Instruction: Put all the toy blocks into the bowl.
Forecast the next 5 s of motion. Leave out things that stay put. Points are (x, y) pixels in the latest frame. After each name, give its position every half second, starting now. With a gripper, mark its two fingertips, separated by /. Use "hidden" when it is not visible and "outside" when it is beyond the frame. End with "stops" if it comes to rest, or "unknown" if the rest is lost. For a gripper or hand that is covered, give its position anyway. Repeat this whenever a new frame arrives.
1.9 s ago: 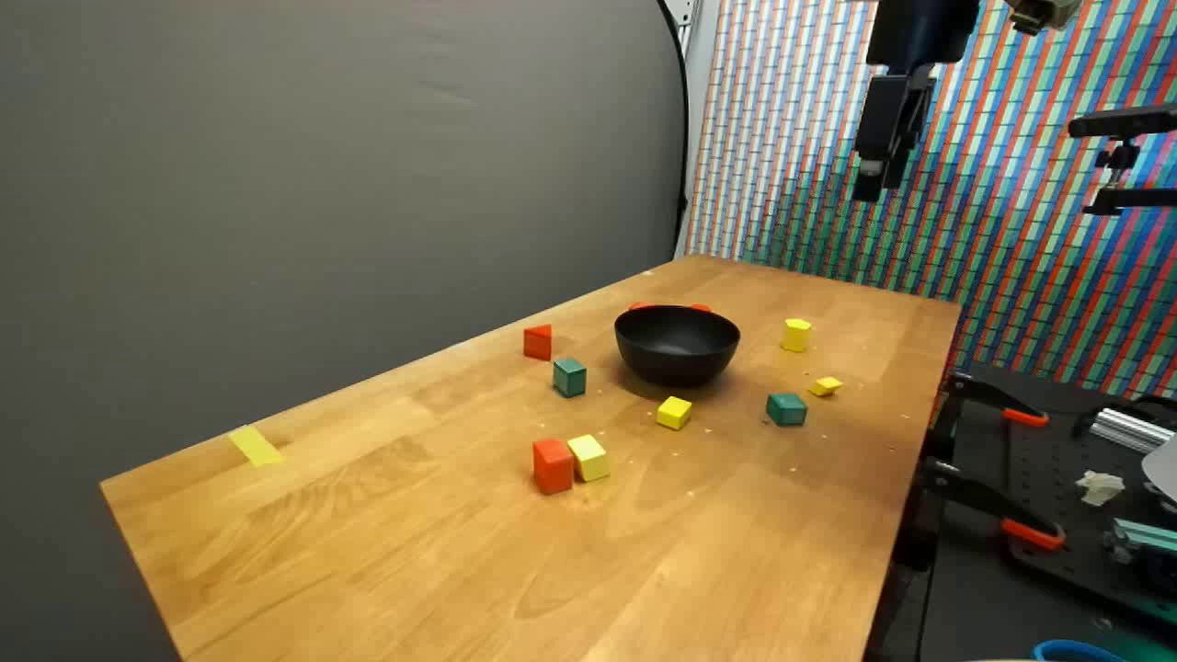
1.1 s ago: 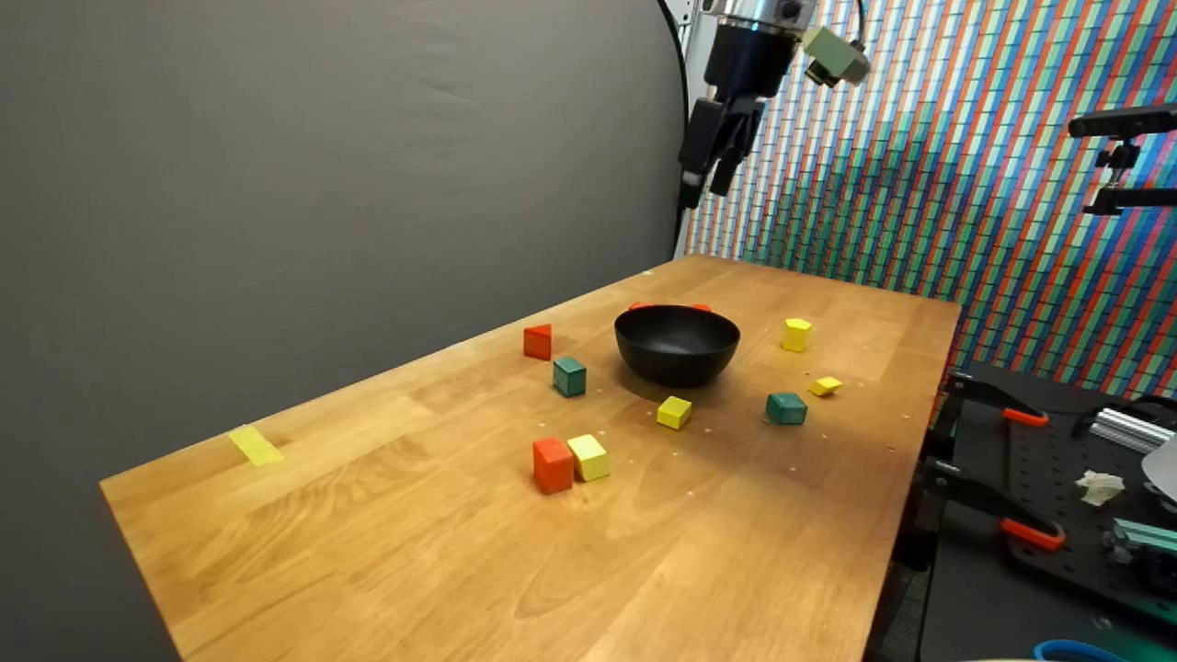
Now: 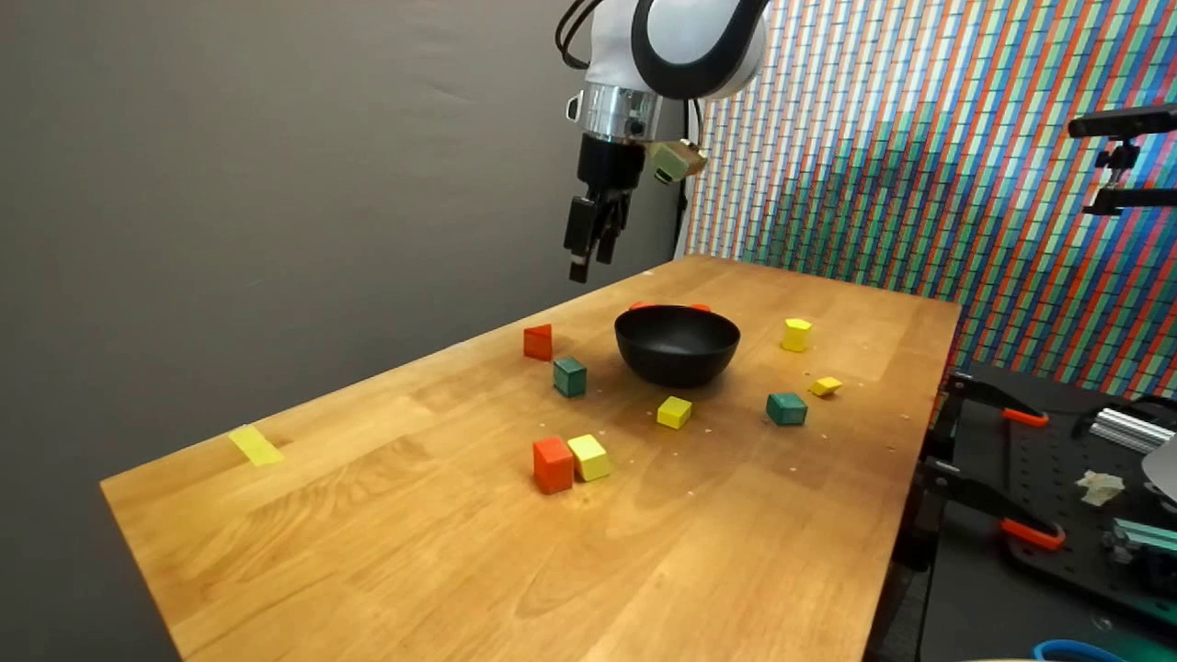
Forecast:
red triangular block: (537, 342) (537, 342) (537, 342) (543, 329) (583, 286) (683, 279) (674, 339) stops
gripper: (602, 263)/(579, 281) (580, 304)/(556, 325) (563, 323)/(539, 347) (556, 322)/(542, 334) (592, 277)/(577, 286) (701, 265)/(686, 273) (713, 303)/(688, 313) (663, 255)/(630, 267) (642, 285)/(611, 302) (603, 316)/(572, 341) (592, 348)/(561, 375)

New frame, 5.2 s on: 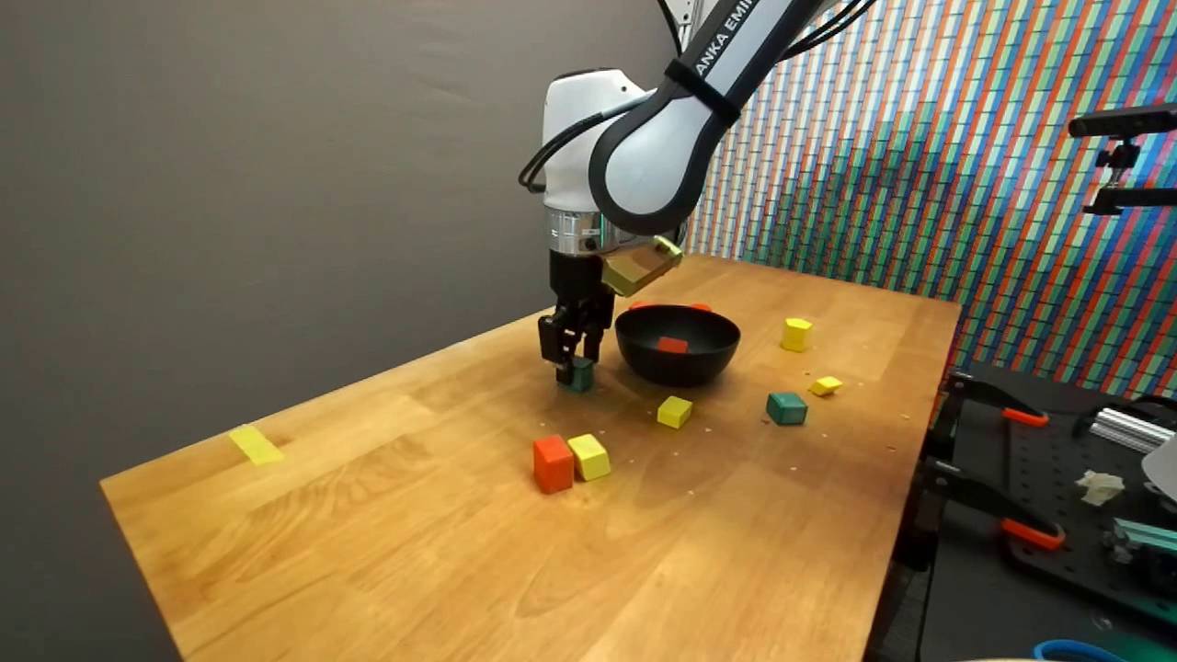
dark green cube: (576, 373) (601, 309) (647, 263) (691, 294) (693, 346) stops
gripper: (590, 361)/(565, 382) (588, 340)/(576, 349) (652, 245)/(640, 251) (699, 274)/(685, 277) (704, 267)/(671, 276) (708, 267)/(671, 278) (668, 255)/(629, 261) (654, 282)/(618, 292) (662, 304)/(631, 314) (654, 315)/(644, 318) (655, 314)/(640, 319)

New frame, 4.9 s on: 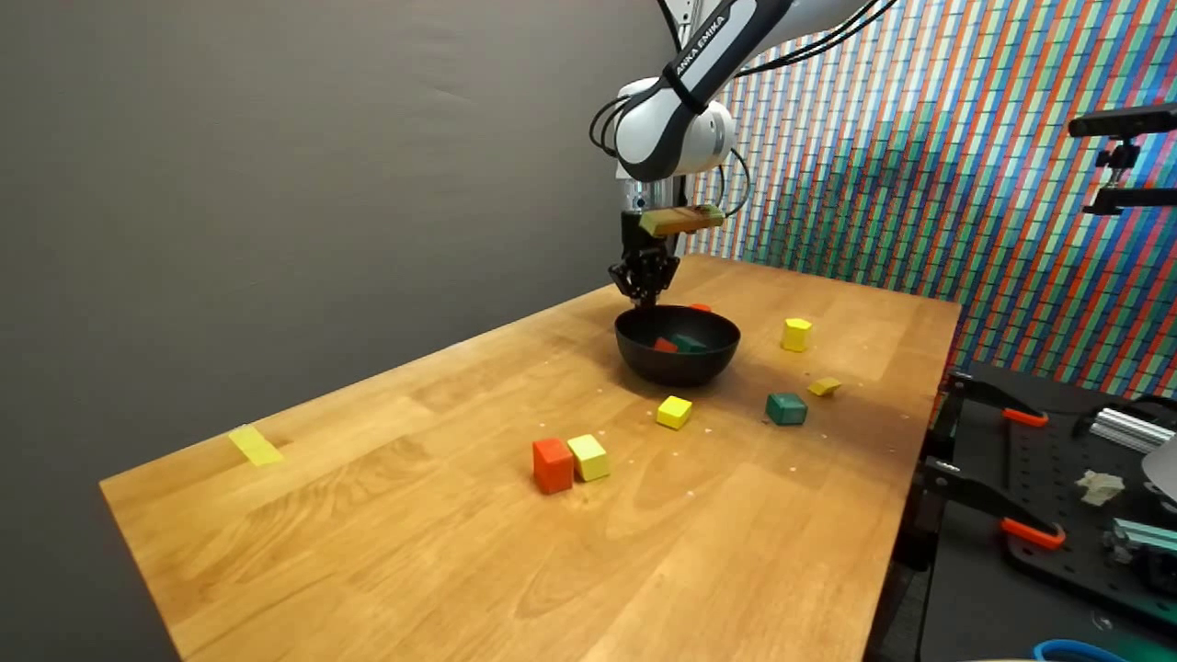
red cube: hidden hidden hidden (653, 311) (627, 243) (643, 261) (654, 342) stops
gripper: (651, 316)/(643, 318) (668, 311)/(636, 320) (687, 323)/(646, 334) (671, 330)/(649, 334) (633, 242)/(612, 246) (658, 270)/(636, 274) (674, 333)/(641, 341) (697, 268)/(653, 276) (737, 251)/(692, 250) (734, 302)/(688, 298) (728, 311)/(683, 309)

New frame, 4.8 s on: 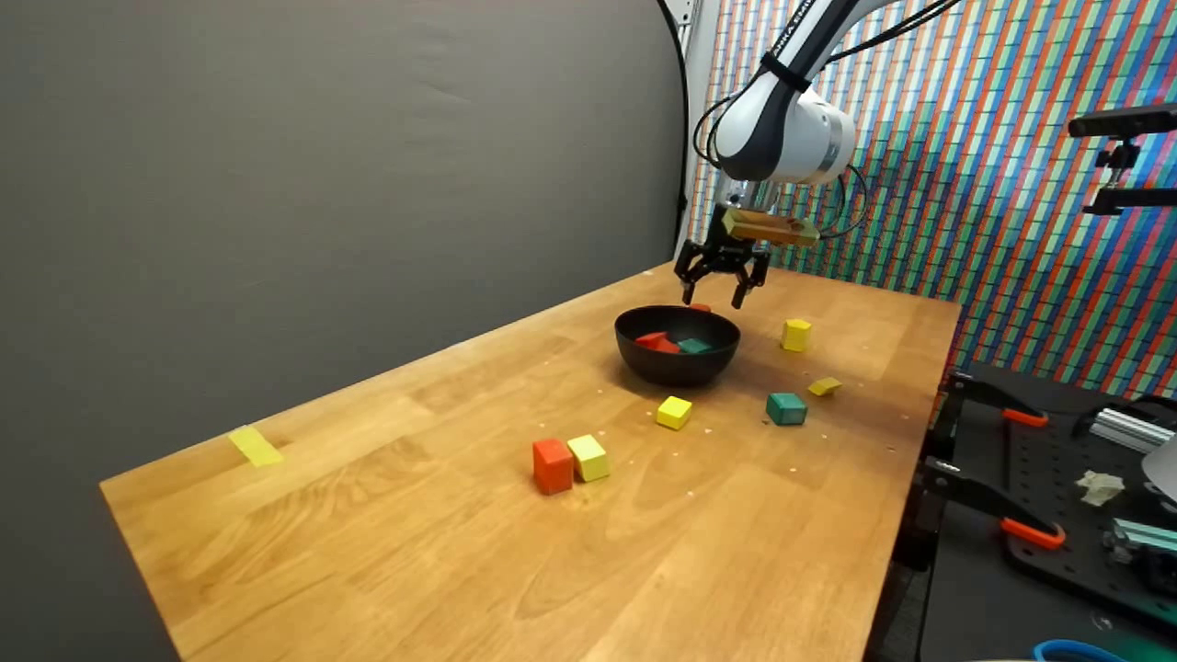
red cylinder block: (699, 316) (699, 316) (683, 282) hidden hidden hidden hidden hidden hidden hidden hidden
gripper: (734, 308)/(688, 305) (711, 320)/(678, 318) (693, 302)/(674, 302) (672, 266)/(652, 267) (686, 297)/(656, 303) (674, 253)/(634, 263) (612, 245)/(572, 251) (620, 346)/(583, 368) (621, 410)/(591, 445) (599, 424)/(567, 460) (582, 475)/(557, 518)

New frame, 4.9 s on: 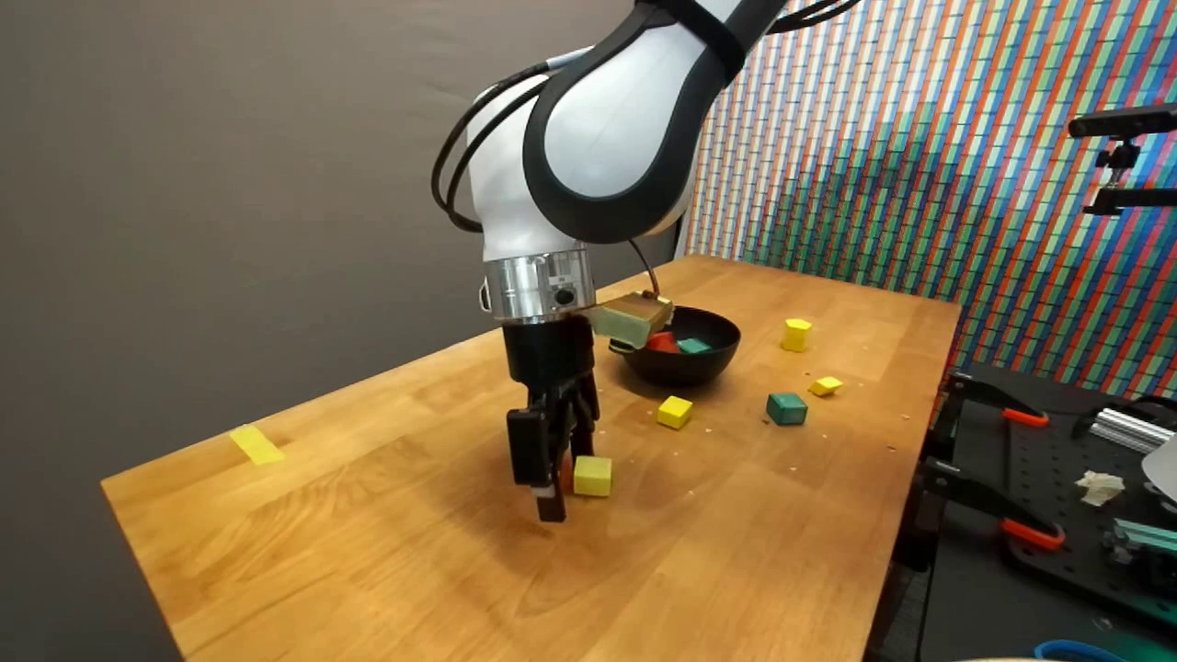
red rectangular block: (554, 465) (525, 463) (503, 461) (500, 458) (499, 448) (518, 378) (603, 277) (689, 265) (710, 303) (712, 349) (712, 349)
gripper: (583, 471)/(555, 516) (556, 485)/(545, 504) (524, 468)/(506, 493) (528, 441)/(496, 493) (511, 453)/(495, 484) (513, 382)/(496, 403) (610, 274)/(590, 282) (713, 271)/(691, 276) (721, 314)/(698, 319) (711, 297)/(664, 311) (666, 277)/(611, 282)

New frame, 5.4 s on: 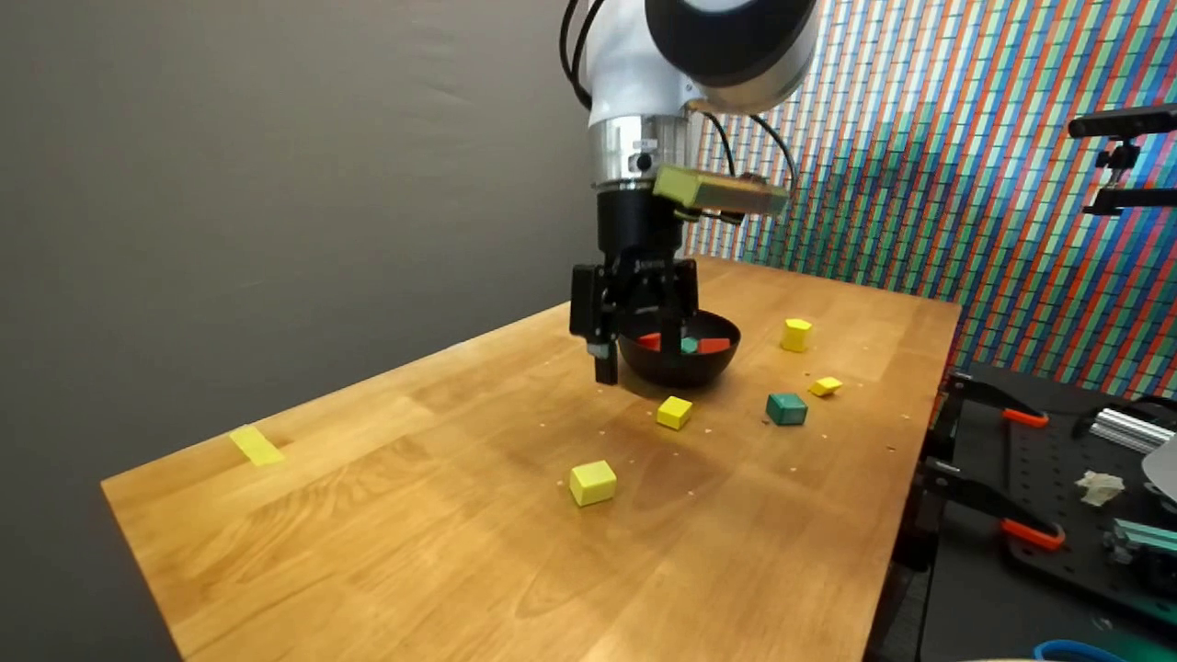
pale yellow cube: (592, 482) (592, 482) (588, 476) (587, 408) (613, 298) (648, 318) (679, 335) hidden hidden hidden hidden
gripper: (667, 364)/(610, 382) (631, 451)/(572, 484) (596, 478)/(562, 497) (579, 405)/(552, 415) (632, 277)/(609, 281) (686, 294)/(659, 302) (711, 287)/(655, 303) (726, 357)/(668, 374) (710, 423)/(670, 443) (681, 424)/(662, 434) (689, 405)/(651, 433)

